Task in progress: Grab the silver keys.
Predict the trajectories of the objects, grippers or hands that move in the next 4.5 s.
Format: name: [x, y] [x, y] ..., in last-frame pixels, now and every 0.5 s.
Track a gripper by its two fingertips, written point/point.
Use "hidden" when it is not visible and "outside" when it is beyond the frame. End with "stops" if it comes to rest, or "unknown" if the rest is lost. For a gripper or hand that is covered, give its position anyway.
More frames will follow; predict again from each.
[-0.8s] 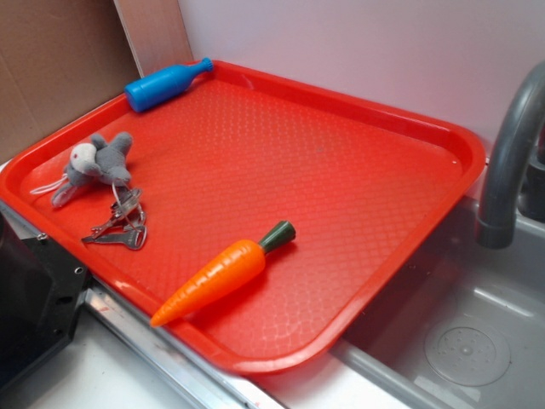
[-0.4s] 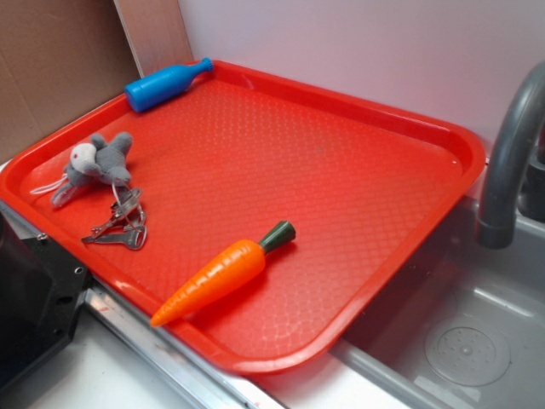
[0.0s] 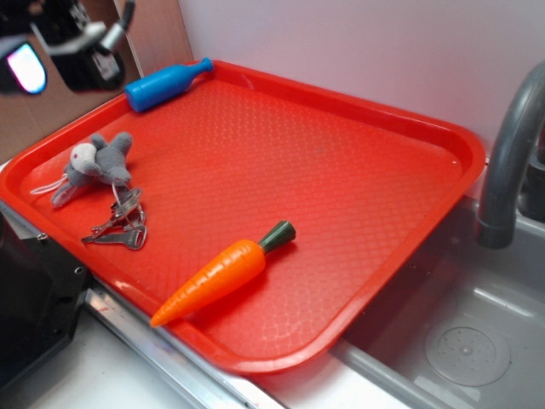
silver keys on a ring: [122, 220] [122, 220] [122, 220] [122, 220] [122, 220] [117, 214] [110, 206] [114, 121] [94, 21] [96, 19]
robot's right gripper: [41, 81]/[103, 78] [70, 156]/[137, 140] [73, 186]/[139, 167] [74, 185]/[139, 165] [95, 199]/[160, 185] [121, 203]/[155, 195] [125, 199]/[143, 195] [84, 85]/[99, 88] outside outside

